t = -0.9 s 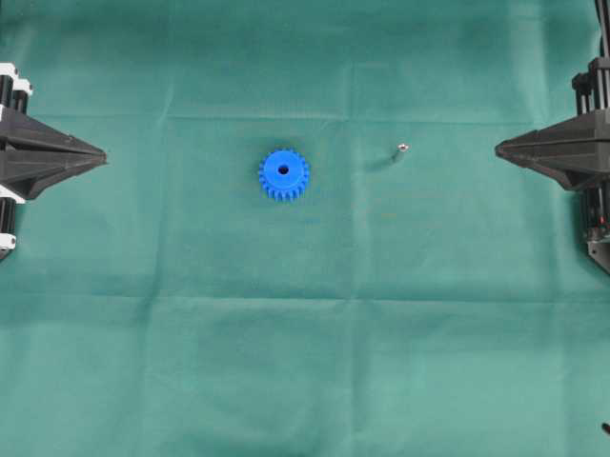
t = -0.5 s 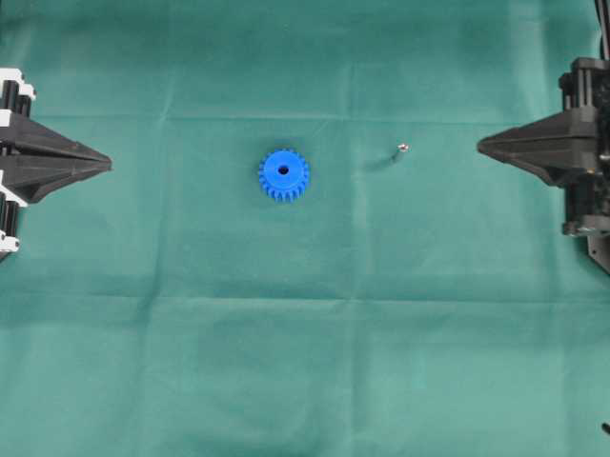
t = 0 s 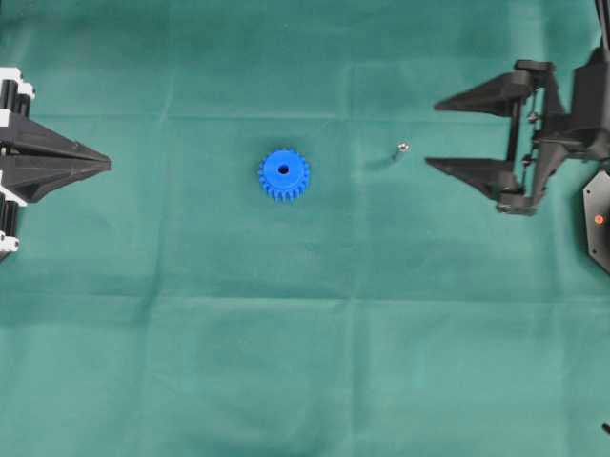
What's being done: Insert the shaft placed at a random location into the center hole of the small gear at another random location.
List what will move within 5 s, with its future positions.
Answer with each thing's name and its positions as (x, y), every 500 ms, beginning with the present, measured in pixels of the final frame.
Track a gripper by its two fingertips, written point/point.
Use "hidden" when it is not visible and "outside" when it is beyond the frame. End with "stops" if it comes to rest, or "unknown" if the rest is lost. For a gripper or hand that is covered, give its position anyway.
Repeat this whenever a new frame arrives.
small metal shaft: (400, 152) (400, 152) (399, 151) (399, 150) (403, 138) (382, 134) (334, 139) (291, 146) (285, 151) (279, 154) (280, 152)
robot's right gripper: (421, 163)/(430, 100) (397, 165)/(408, 113) (387, 163)/(399, 121) (392, 147)/(394, 139) (394, 131)/(396, 123) (387, 129)/(389, 121) (318, 137)/(320, 129) (270, 148)/(271, 139) (270, 154)/(271, 146) (266, 153)/(268, 145) (266, 148)/(268, 139)

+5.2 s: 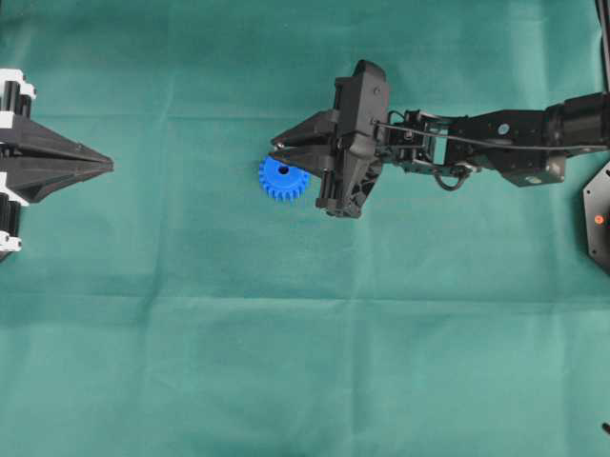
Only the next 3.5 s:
small metal shaft: (280, 151) (281, 158) (283, 165) (283, 169) stops
robot's right gripper: (266, 151)/(268, 143) (266, 162)/(268, 154) (269, 166)/(270, 158) (270, 168)/(271, 160) (269, 181)/(275, 149) (266, 188)/(274, 140) (269, 175)/(277, 122) (299, 179)/(307, 126)

